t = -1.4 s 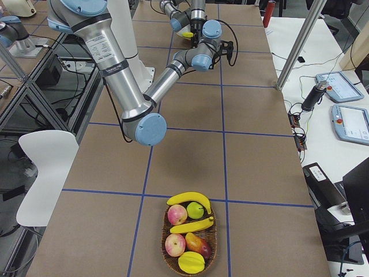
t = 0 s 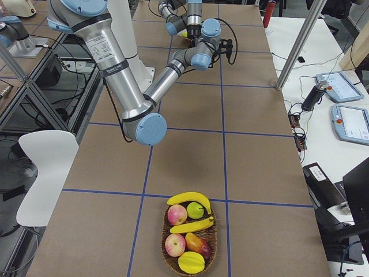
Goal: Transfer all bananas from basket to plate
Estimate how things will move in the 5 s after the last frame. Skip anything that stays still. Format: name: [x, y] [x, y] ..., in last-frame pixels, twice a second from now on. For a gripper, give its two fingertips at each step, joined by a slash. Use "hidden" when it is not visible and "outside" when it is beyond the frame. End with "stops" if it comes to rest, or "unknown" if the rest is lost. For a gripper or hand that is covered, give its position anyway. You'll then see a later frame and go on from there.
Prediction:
yellow banana: hidden hidden hidden hidden [207, 45] [207, 41] [208, 34] [206, 32] [203, 31] [199, 31] [195, 31]
robot's left gripper: [192, 62]/[196, 59] [193, 64]/[195, 63] [193, 64]/[195, 63] [195, 64]/[197, 64] [202, 55]/[204, 55] [204, 42]/[207, 42] [202, 38]/[205, 37] [198, 35]/[201, 35] [195, 34]/[198, 35] [195, 34]/[198, 35] [191, 32]/[198, 32]
robot's right gripper: [212, 61]/[211, 66] [211, 60]/[211, 65] [212, 57]/[211, 68] [214, 55]/[212, 70] [219, 66]/[216, 81] [222, 79]/[218, 94] [223, 84]/[219, 98] stops

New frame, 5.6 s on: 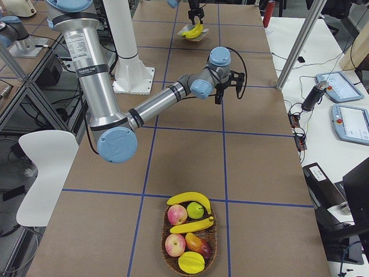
robot's left gripper: [194, 25]/[201, 25] [200, 22]/[206, 22] [205, 24]/[211, 24] [206, 25]/[212, 25] [208, 26]/[213, 26] [208, 27]/[214, 27] [208, 27]/[214, 27] [209, 27]/[214, 28] stops
robot's right gripper: [223, 88]/[220, 103] [224, 109]/[223, 124] [221, 146]/[224, 164] [216, 178]/[221, 198] [211, 186]/[217, 206] [204, 185]/[207, 205] [198, 183]/[200, 202] [187, 182]/[188, 200] [182, 186]/[186, 204] stops

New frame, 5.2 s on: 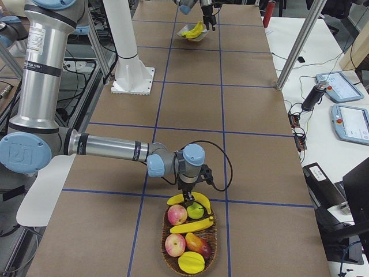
curved yellow banana: [191, 199] [191, 199] [191, 199] [202, 185] [213, 172] [219, 152] [219, 123] [220, 94] [218, 75] [215, 65] [210, 59]
robot's left gripper: [208, 30]/[214, 31] [208, 30]/[214, 31] [209, 30]/[214, 31] [209, 30]/[214, 31] [209, 30]/[214, 31] [210, 31]/[215, 31] [211, 33]/[216, 33] [215, 36]/[220, 36] [218, 39]/[224, 39] [218, 44]/[223, 43] [214, 46]/[218, 44]
robot's right gripper: [180, 189]/[186, 204] [180, 191]/[185, 205] [180, 192]/[185, 203] [183, 193]/[185, 200] [193, 180]/[196, 188] [217, 143]/[220, 150] [222, 108]/[225, 114] [215, 87]/[217, 91] [211, 73]/[212, 77] [208, 65]/[210, 69] [204, 58]/[206, 63]

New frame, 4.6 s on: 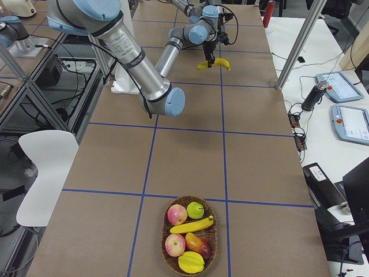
curved yellow banana: [214, 63] [209, 57] [205, 53] stops
robot's left gripper: [217, 44]/[222, 43] [213, 47]/[217, 44] [212, 47]/[215, 44] [211, 48]/[214, 44] [209, 49]/[212, 46] [206, 51]/[209, 48] [204, 53]/[206, 50] stops
robot's right gripper: [208, 64]/[210, 68] [203, 58]/[205, 62] [197, 52]/[199, 57] [195, 52]/[198, 56] [195, 51]/[198, 56] [195, 51]/[198, 55] [195, 50]/[198, 55] [195, 50]/[198, 55] [195, 51]/[198, 55] [195, 50]/[198, 55] [193, 47]/[199, 58]

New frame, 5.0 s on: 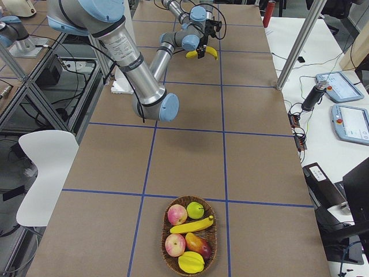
curved yellow banana: [202, 52] [205, 53] [207, 54] [208, 44] [208, 31] [209, 17] [211, 13] [214, 12] [212, 12] [207, 13] [204, 13]
robot's left gripper: [203, 54]/[204, 53] [204, 56]/[205, 55] [206, 57]/[207, 56] [208, 50]/[210, 49] [211, 29]/[213, 28] [210, 17]/[211, 16] [209, 16]/[209, 15] [214, 15]/[214, 14] [217, 8]/[217, 9] [208, 8]/[207, 11] [204, 12]/[202, 16]
robot's right gripper: [193, 47]/[199, 58] [191, 45]/[198, 56] [192, 49]/[198, 61] [203, 62]/[206, 75] [209, 69]/[211, 82] [211, 75]/[213, 87] [211, 76]/[213, 88] [211, 77]/[213, 89] [211, 78]/[213, 90] stops

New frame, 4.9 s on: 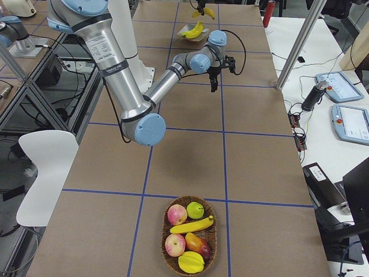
curved yellow banana: [204, 13] [203, 15] [201, 18] [198, 22] [195, 26] [192, 27] [191, 29] stops
robot's left gripper: [204, 11]/[203, 15] [203, 13]/[201, 17] [202, 15]/[200, 20] [199, 19]/[197, 24] [197, 22]/[195, 27] [195, 24]/[193, 29] [195, 26]/[192, 30] [195, 25]/[190, 34] [195, 24]/[189, 34] [196, 25]/[190, 34] [200, 26]/[194, 36]
robot's right gripper: [211, 79]/[213, 92] [211, 80]/[213, 92] [211, 80]/[213, 93] [211, 83]/[213, 96] [211, 85]/[213, 97] [211, 86]/[213, 98] [211, 86]/[213, 98] [211, 86]/[213, 99] [211, 86]/[213, 99] [211, 88]/[213, 100] [215, 99]/[218, 112]

